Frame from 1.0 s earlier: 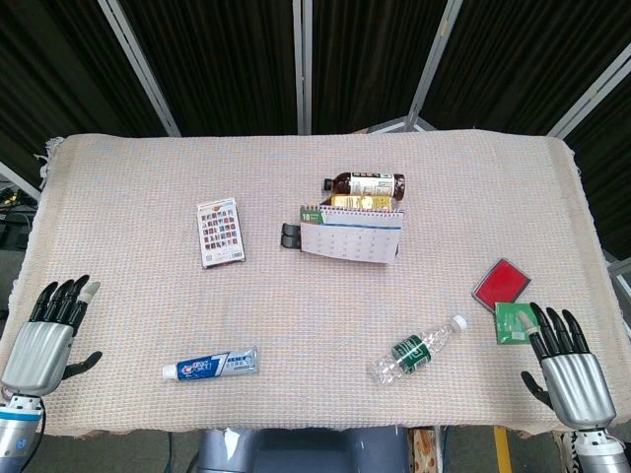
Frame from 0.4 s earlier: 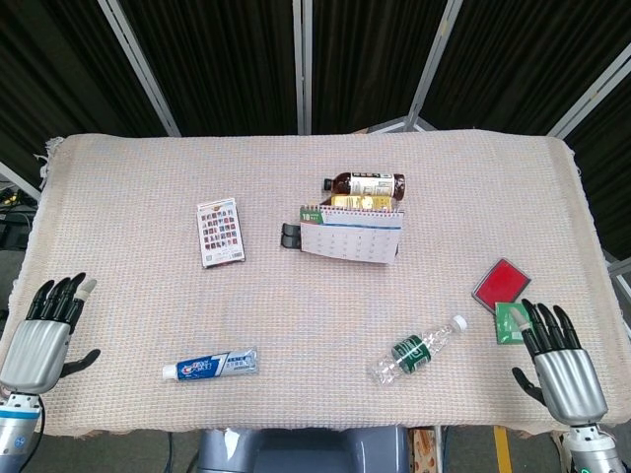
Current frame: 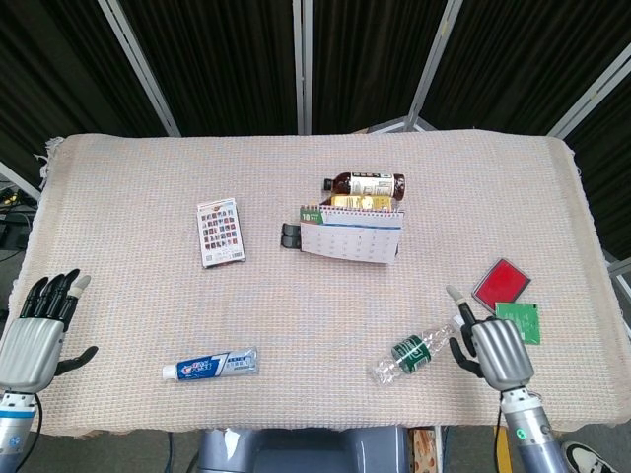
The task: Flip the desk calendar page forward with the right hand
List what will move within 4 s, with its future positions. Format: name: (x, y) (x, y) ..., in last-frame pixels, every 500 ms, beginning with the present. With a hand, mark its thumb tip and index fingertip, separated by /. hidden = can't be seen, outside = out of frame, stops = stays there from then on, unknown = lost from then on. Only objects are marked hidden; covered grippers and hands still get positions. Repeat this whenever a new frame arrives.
spiral-bound desk calendar: (352, 234) (352, 234) (352, 233) (350, 232) (345, 227) (332, 223) (334, 222) (334, 221) (335, 226)
clear water bottle with green label: (414, 352) (414, 352) (413, 349) (409, 344) (402, 333) (393, 317) stops
black stapler: (302, 236) (302, 236) (302, 236) (301, 237) (298, 236) (290, 231) stops
right robot hand: (452, 340)/(449, 287) (384, 322)/(392, 279) (376, 303)/(386, 264) (375, 291)/(385, 254) (357, 279)/(368, 244) (332, 270)/(339, 235) (337, 258)/(345, 215) (350, 240)/(362, 188) (362, 236)/(370, 175)

